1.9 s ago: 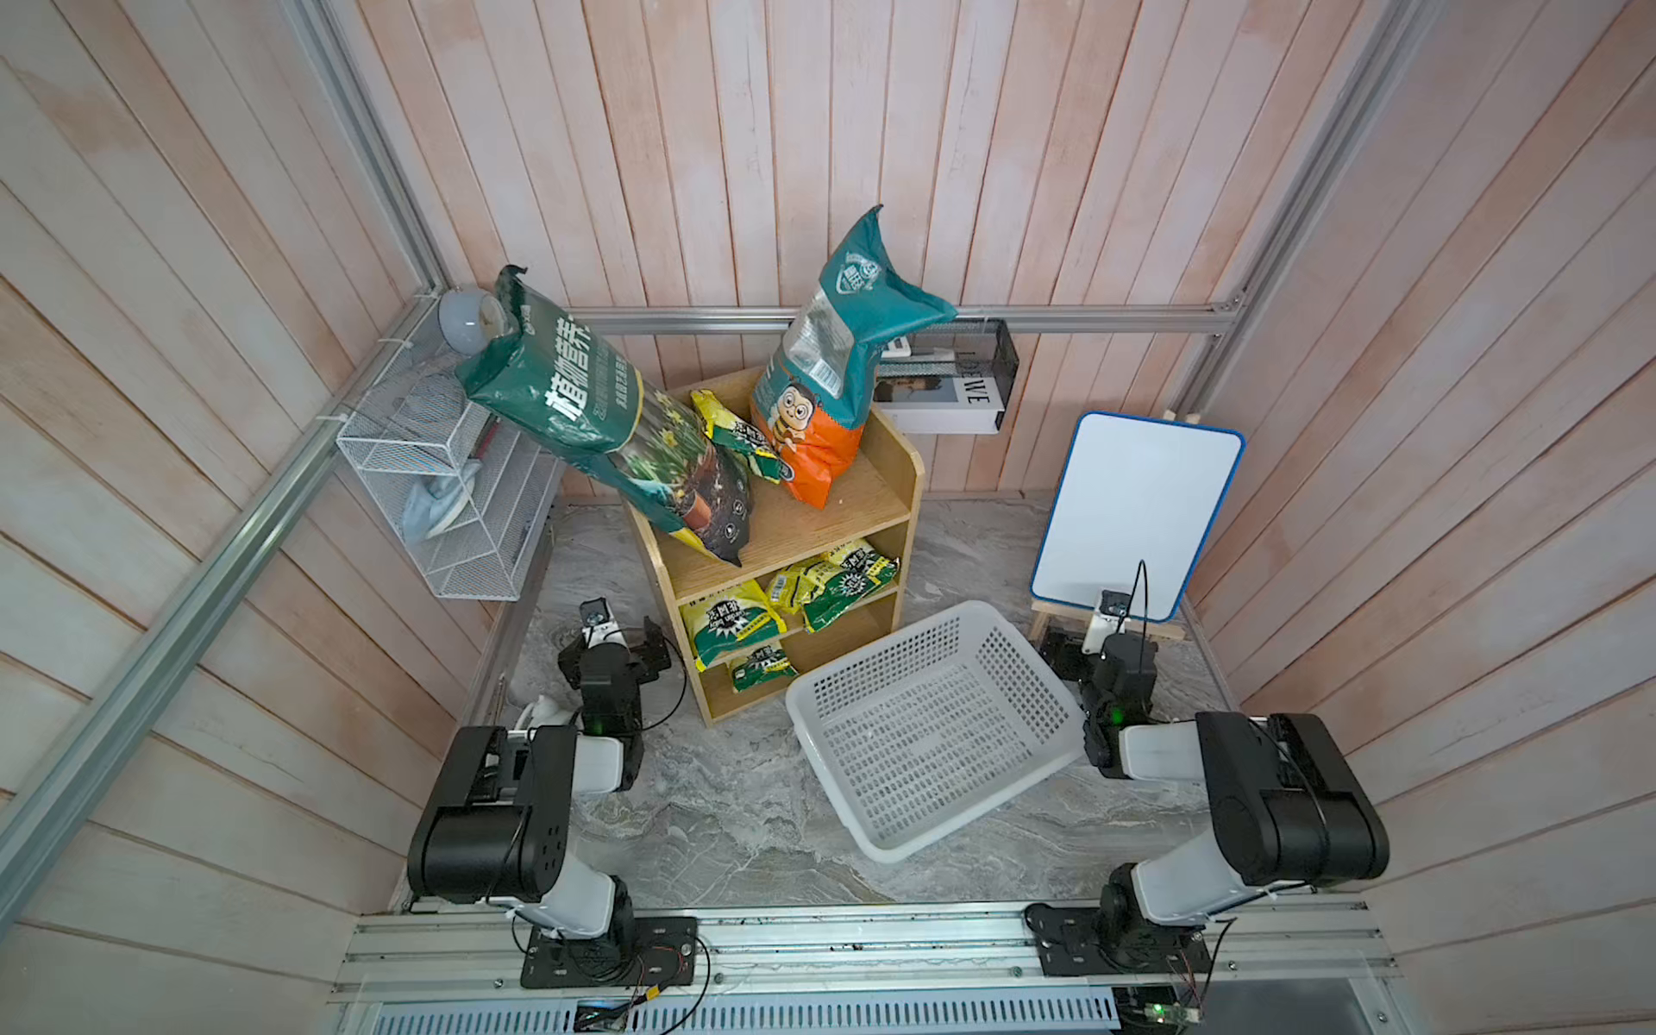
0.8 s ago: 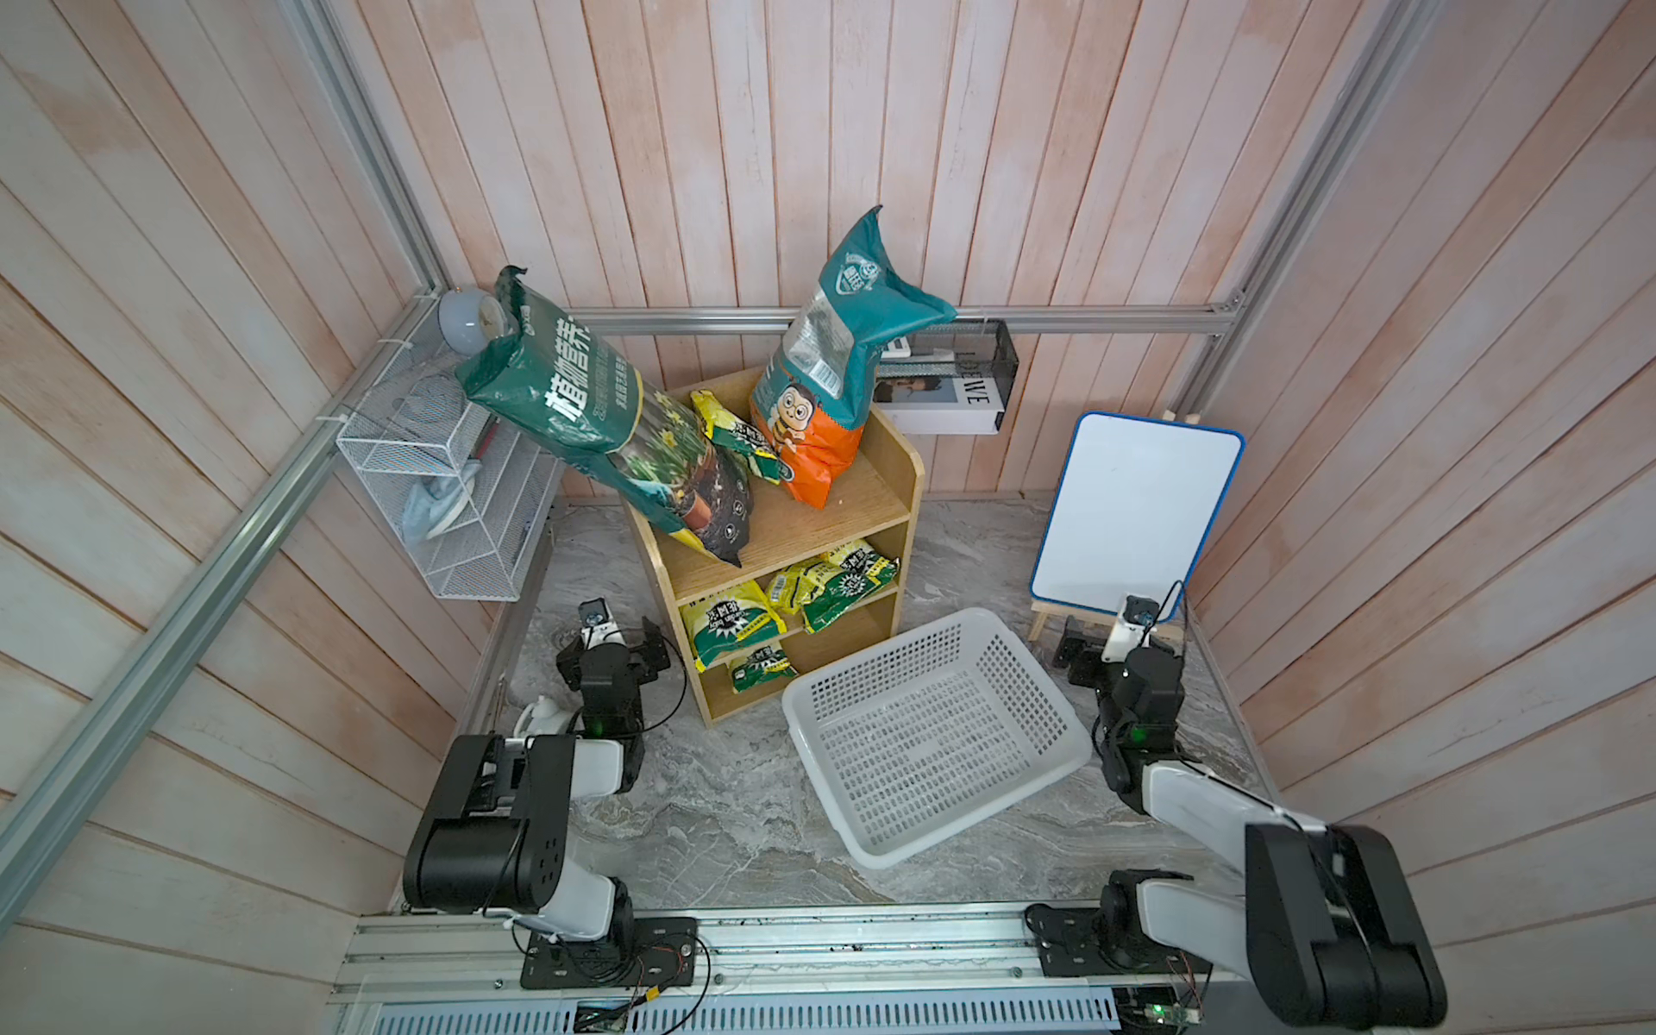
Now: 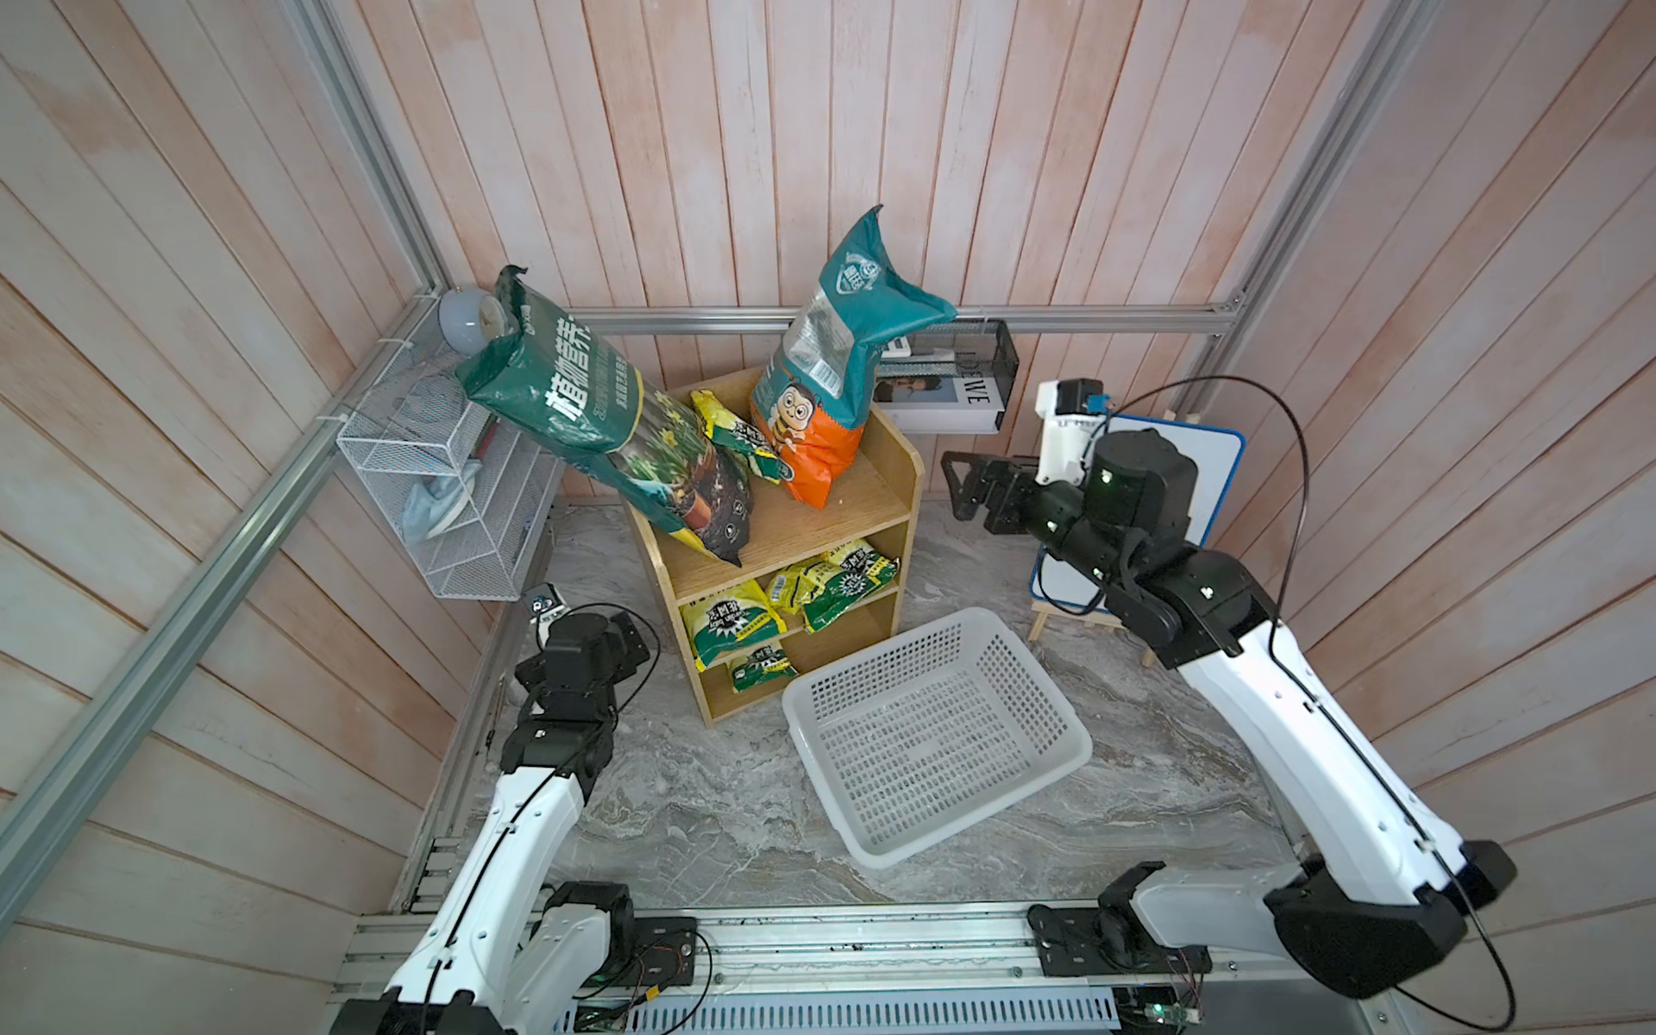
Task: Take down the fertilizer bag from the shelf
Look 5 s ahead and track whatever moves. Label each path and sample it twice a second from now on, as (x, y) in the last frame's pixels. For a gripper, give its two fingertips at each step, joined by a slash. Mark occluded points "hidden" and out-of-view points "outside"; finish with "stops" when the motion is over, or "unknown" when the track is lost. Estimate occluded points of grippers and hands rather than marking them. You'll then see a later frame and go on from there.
large teal and orange fertilizer bag: (836, 360) (831, 357) (823, 347) (841, 367) (859, 383) (849, 362) (875, 355) (1006, 411) (1022, 589) (1001, 625) (1010, 634)
robot's left gripper: (549, 652)/(617, 618) (571, 656)/(635, 624) (566, 653)/(631, 619) (564, 652)/(629, 617) (569, 652)/(633, 617) (568, 652)/(633, 618) (567, 657)/(632, 622) (552, 654)/(619, 613) (643, 640)/(699, 613) (751, 625)/(807, 619) (751, 602)/(810, 594)
robot's right gripper: (943, 457)/(1009, 460) (809, 396)/(873, 394) (824, 353)/(828, 353) (848, 390)/(853, 389) (839, 392)/(907, 383) (844, 344)/(848, 344) (857, 325)/(863, 324) (1014, 374)/(1021, 370) (1013, 581)/(1019, 580) (994, 602)/(1000, 600) (1016, 622)/(1083, 619)

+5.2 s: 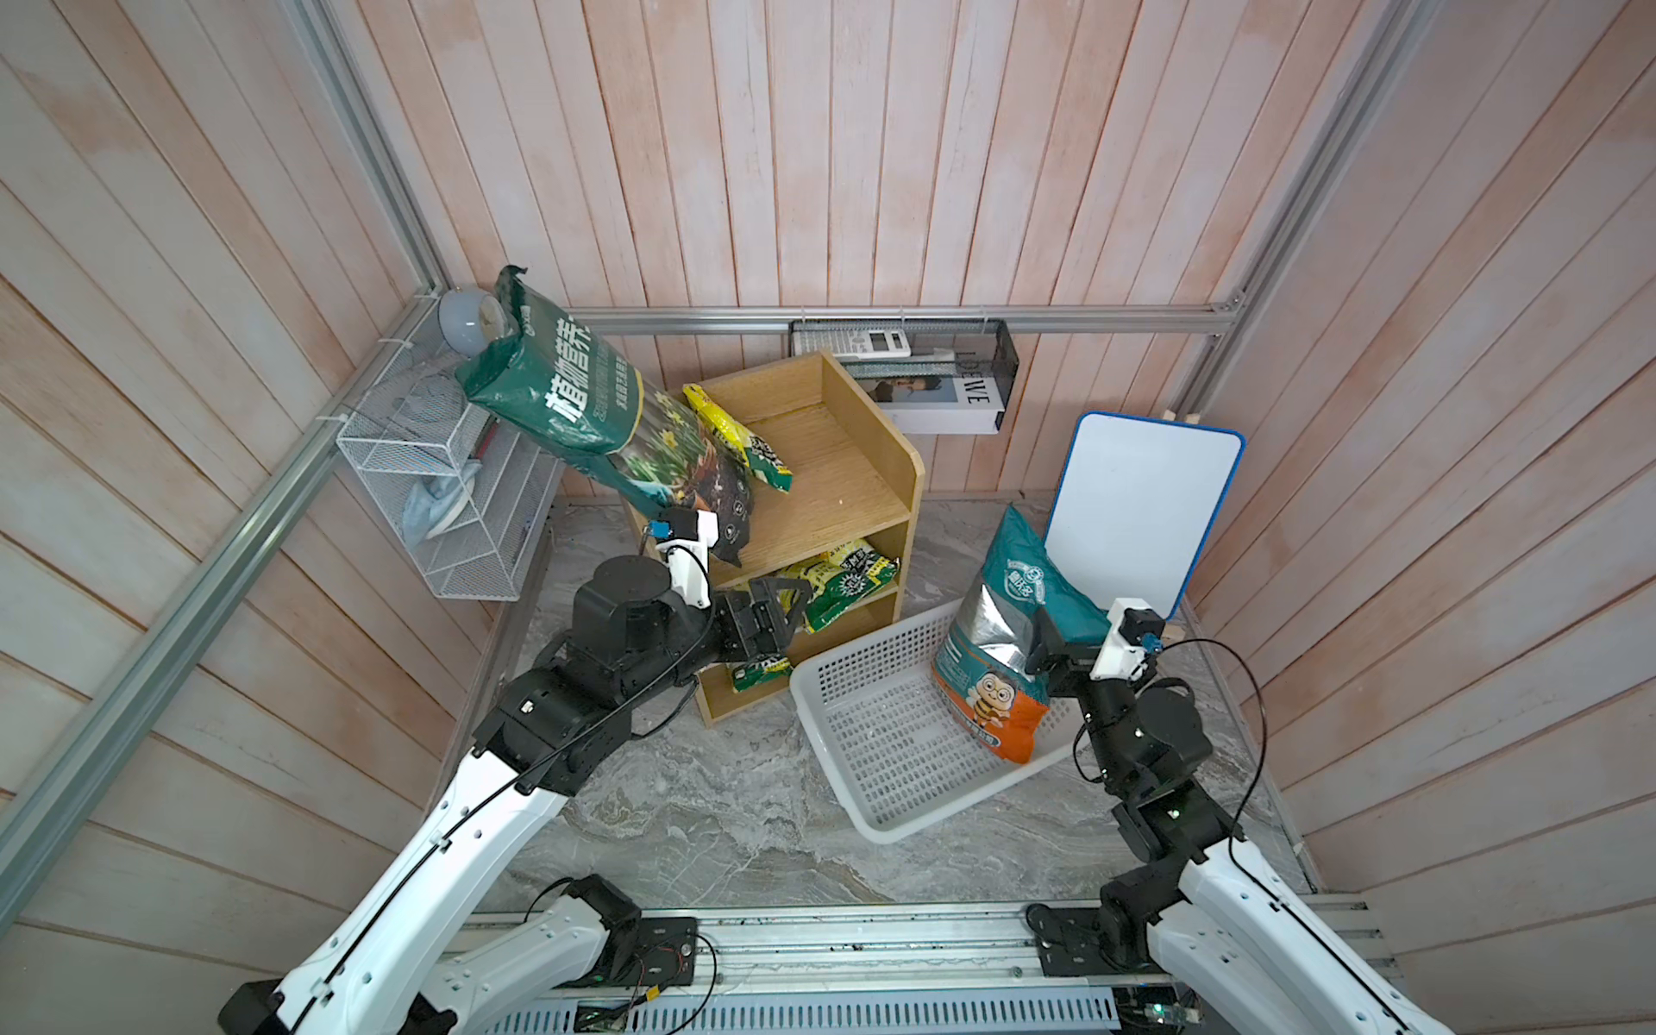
large dark green fertilizer bag: (611, 422) (611, 422) (611, 422) (611, 422) (611, 418) (642, 411) (722, 410) (801, 409) (915, 475) (971, 594) (952, 645)
small yellow and green packet: (737, 437) (737, 437) (737, 437) (737, 437) (738, 437) (748, 439) (767, 445) (786, 450) (806, 450) stops
robot's left gripper: (749, 595)/(808, 587) (700, 586)/(767, 574) (559, 593)/(636, 562) (511, 589)/(568, 533) (562, 608)/(607, 559) (574, 615)/(615, 566) (583, 620)/(620, 571) (586, 620)/(624, 571) (610, 553)/(666, 522) (674, 562)/(743, 540) (617, 547)/(700, 528)
robot's right gripper: (1039, 608)/(1111, 610) (1046, 482)/(1124, 485) (796, 508)/(855, 473) (644, 508)/(705, 442) (604, 493)/(661, 432) (646, 452)/(656, 442) (716, 391)/(726, 387) (756, 350)/(765, 344) (964, 517)/(975, 510) (975, 605)/(984, 602) (961, 668)/(969, 666)

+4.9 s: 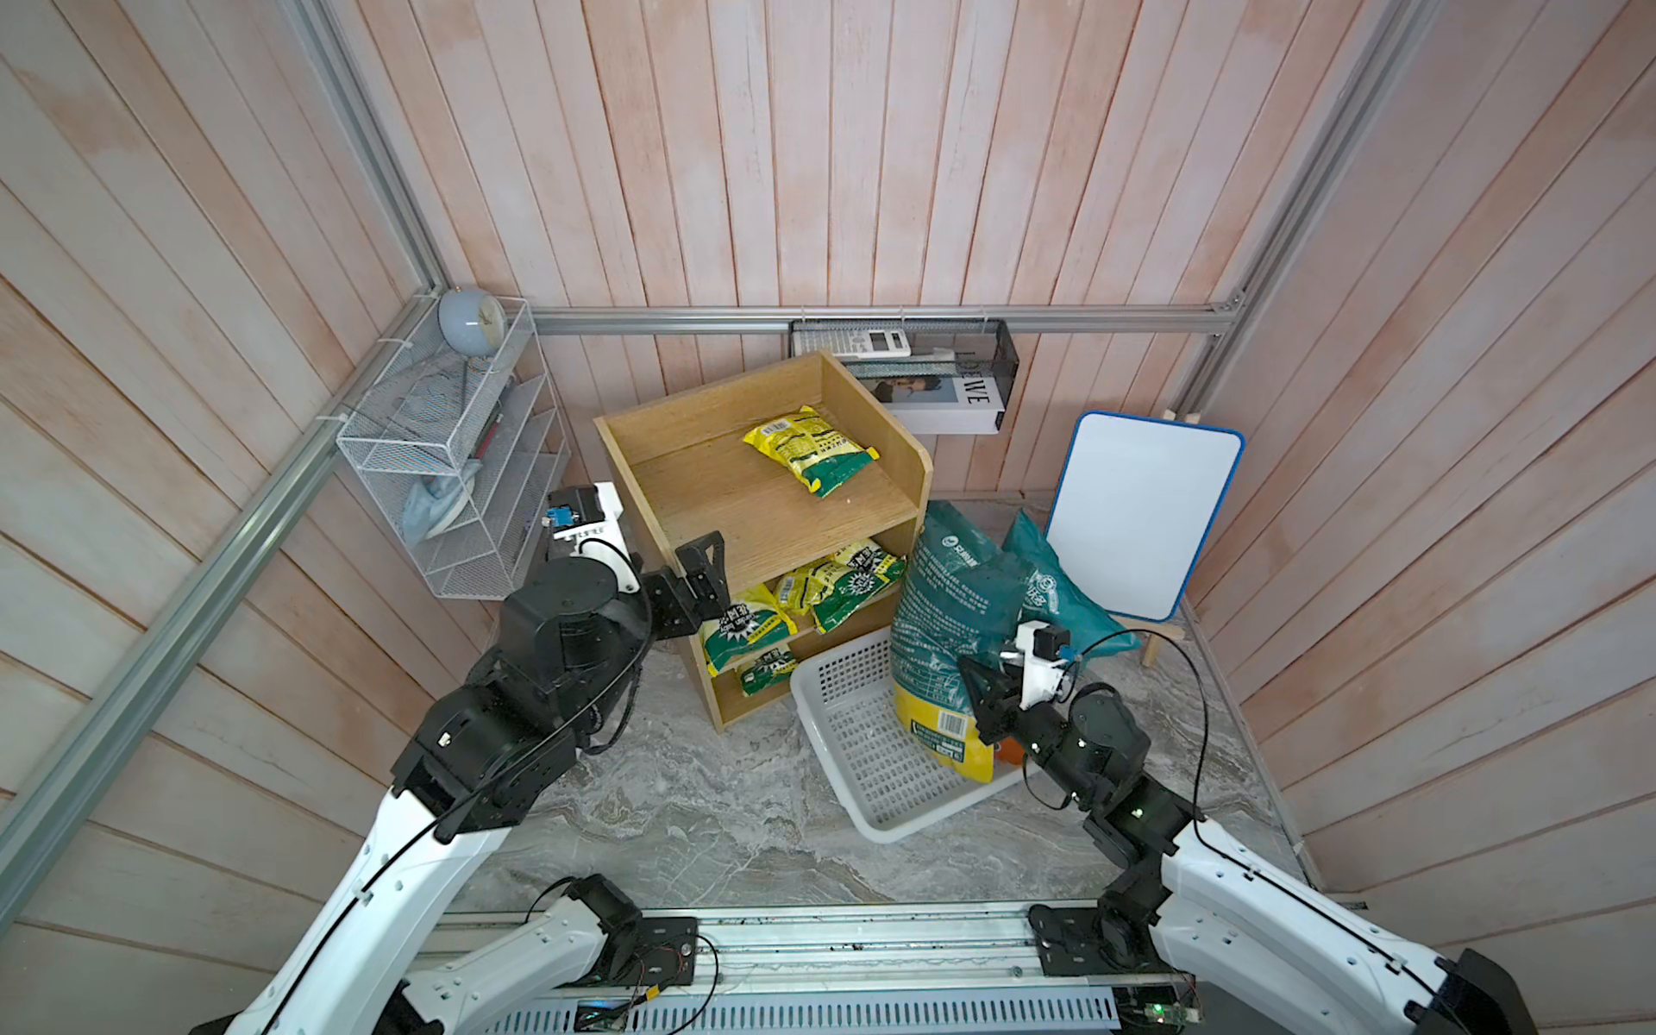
large dark green fertilizer bag: (955, 642) (943, 659) (942, 660) (942, 660) (945, 659) (957, 655) (941, 669) (901, 685) (855, 720) stops
robot's left gripper: (638, 556)/(718, 538) (596, 547)/(681, 526) (618, 547)/(703, 531) (602, 555)/(690, 544) (607, 560)/(695, 549) (610, 556)/(697, 544) (615, 562)/(701, 550) (608, 577)/(693, 563) (623, 578)/(705, 563) (631, 576)/(713, 562) (606, 581)/(689, 564)
robot's right gripper: (963, 657)/(971, 655) (956, 667)/(1008, 651) (978, 514)/(1043, 511) (955, 573)/(976, 573) (970, 591)/(972, 591) (1006, 610)/(1014, 607) (940, 497)/(967, 481) (818, 530)/(852, 501) (848, 652)/(888, 612) (783, 739)/(816, 679) (758, 748)/(790, 681)

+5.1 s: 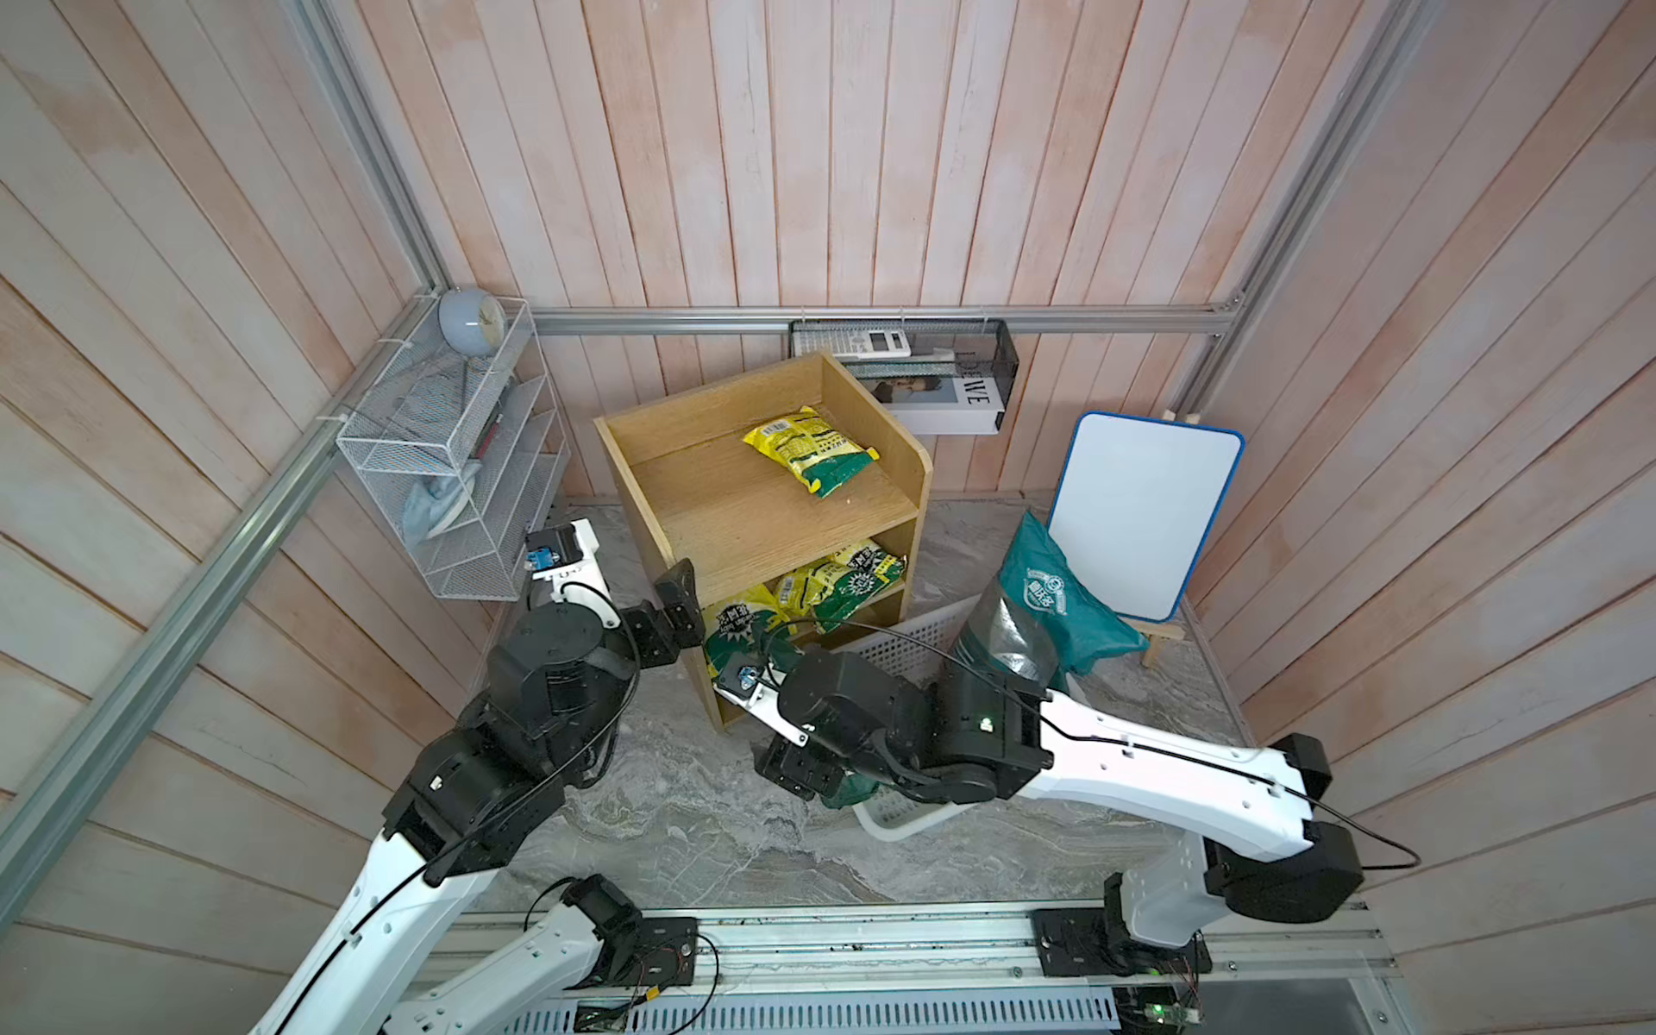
large dark green fertilizer bag: (851, 724) (858, 703) (960, 674) (984, 672) stops
small yellow and green packet: (810, 450) (810, 450) (810, 450) (810, 450) (810, 450) (810, 450) (809, 450) (808, 454) (827, 497) (902, 616) (881, 691)
robot's right gripper: (757, 750)/(789, 683) (800, 685)/(801, 683) (992, 616)/(994, 616) (1003, 617)/(1020, 614) (1021, 569)/(1070, 560) (856, 528)/(901, 490) (788, 503)/(824, 459) (800, 474)/(803, 470) (880, 496)/(885, 490) (937, 617)/(941, 612) (914, 683)/(920, 680)

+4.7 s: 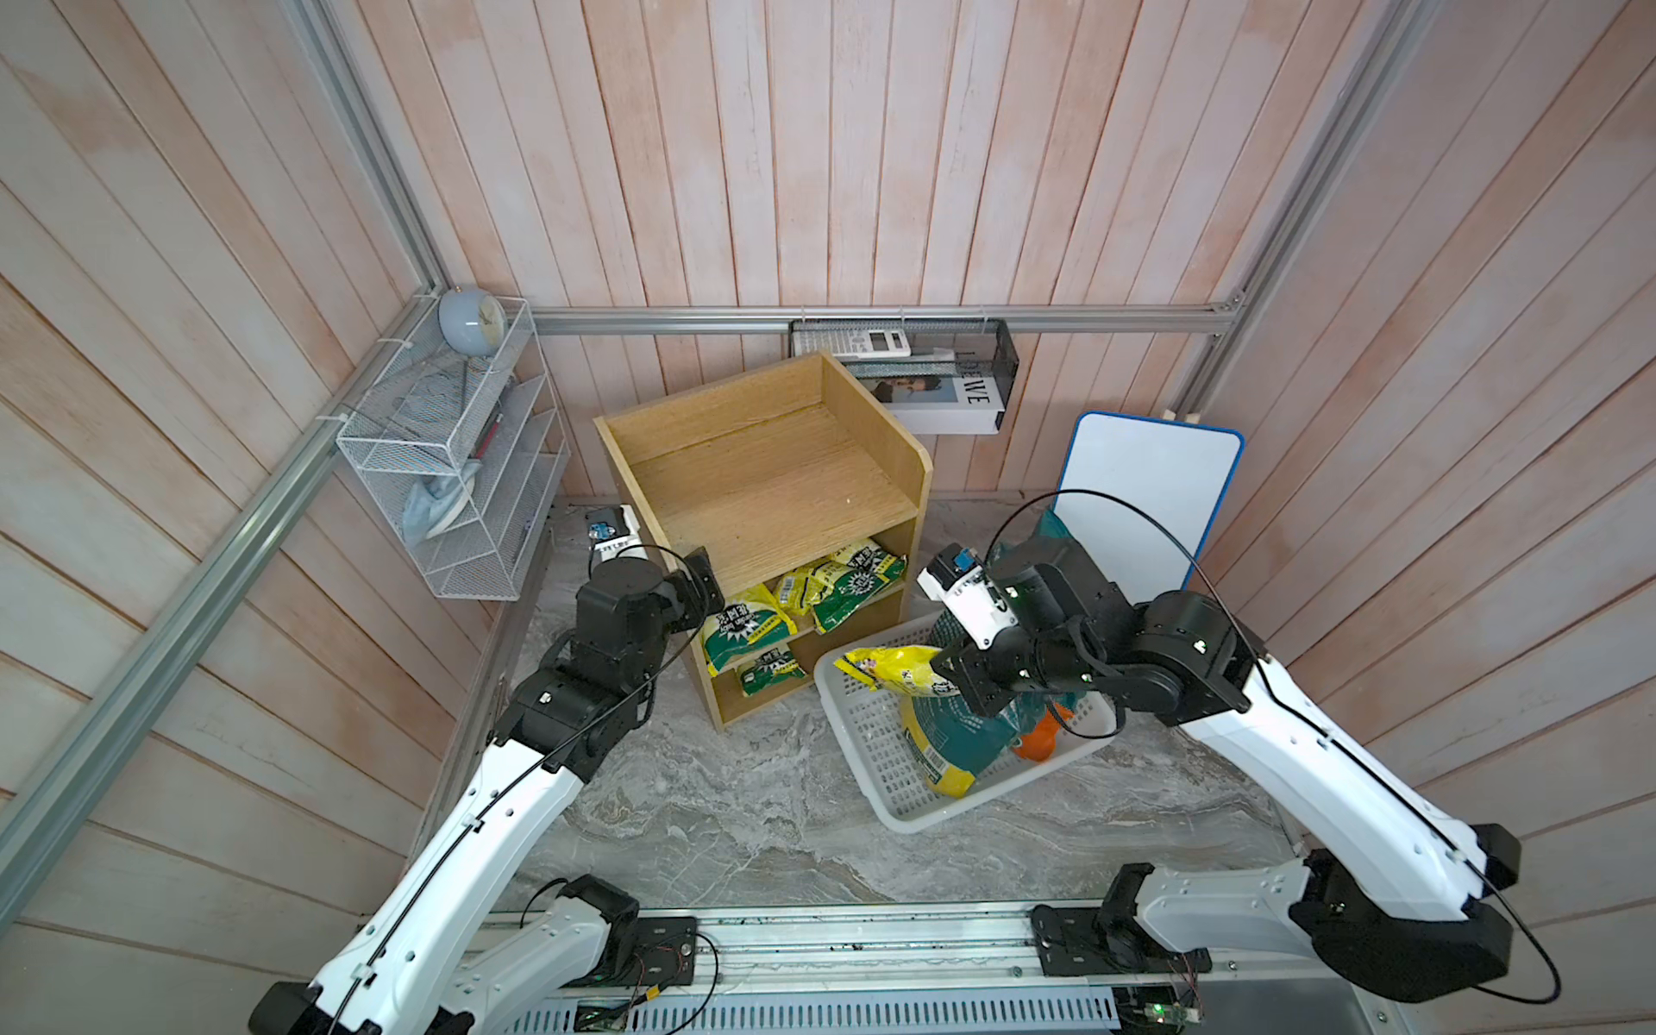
small yellow and green packet: (898, 670) (867, 709) stops
small yellow and green packet: (797, 590) (797, 590) (786, 588) (778, 587) (776, 587) (776, 587) (776, 587) (781, 587) (778, 604) (818, 622) (872, 644)
small yellow and green packet: (743, 626) (743, 626) (720, 616) (704, 610) (701, 608) (701, 608) (701, 605) (700, 603) (705, 608) stops
robot's left gripper: (628, 572)/(703, 552) (635, 573)/(709, 553) (630, 570)/(703, 548) (605, 557)/(676, 528) (583, 614)/(657, 585) (590, 634)/(662, 605) (590, 635)/(662, 605) stops
robot's right gripper: (933, 665)/(938, 661) (885, 701)/(890, 698) (875, 677)/(899, 660) (884, 650)/(914, 627) (797, 702)/(815, 648) (798, 671)/(800, 621) (790, 636)/(791, 602) (783, 604)/(783, 602) (795, 586)/(796, 585) (849, 595)/(850, 593) (899, 640)/(901, 639)

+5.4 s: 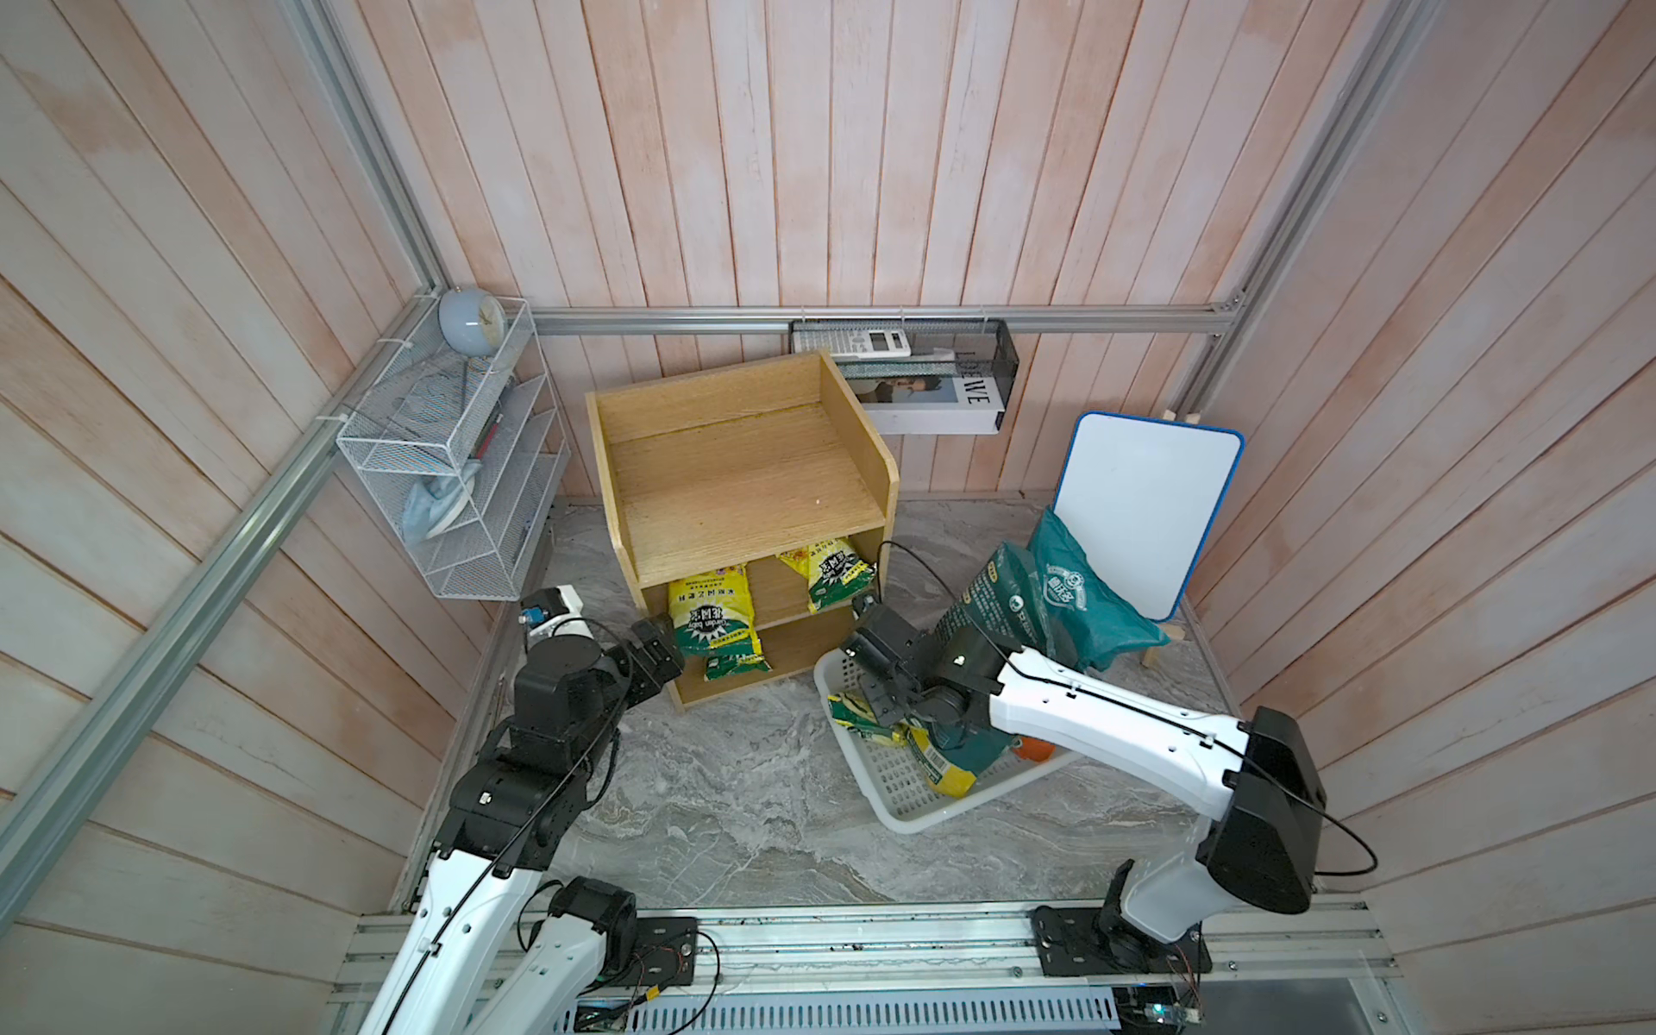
small yellow and green packet: (828, 572) (828, 572) (828, 572) (828, 572) (827, 571) (825, 569) (825, 569) (823, 569) (823, 573) (825, 585) (836, 616)
robot's right gripper: (890, 677)/(891, 676) (852, 710)/(885, 684) (848, 694)/(865, 642) (833, 653)/(832, 611) (830, 605)/(830, 604) (830, 606)/(830, 605) (822, 636)/(830, 596) (813, 613)/(821, 580) (818, 608)/(818, 607) (825, 612)/(826, 611) (853, 596)/(853, 595)

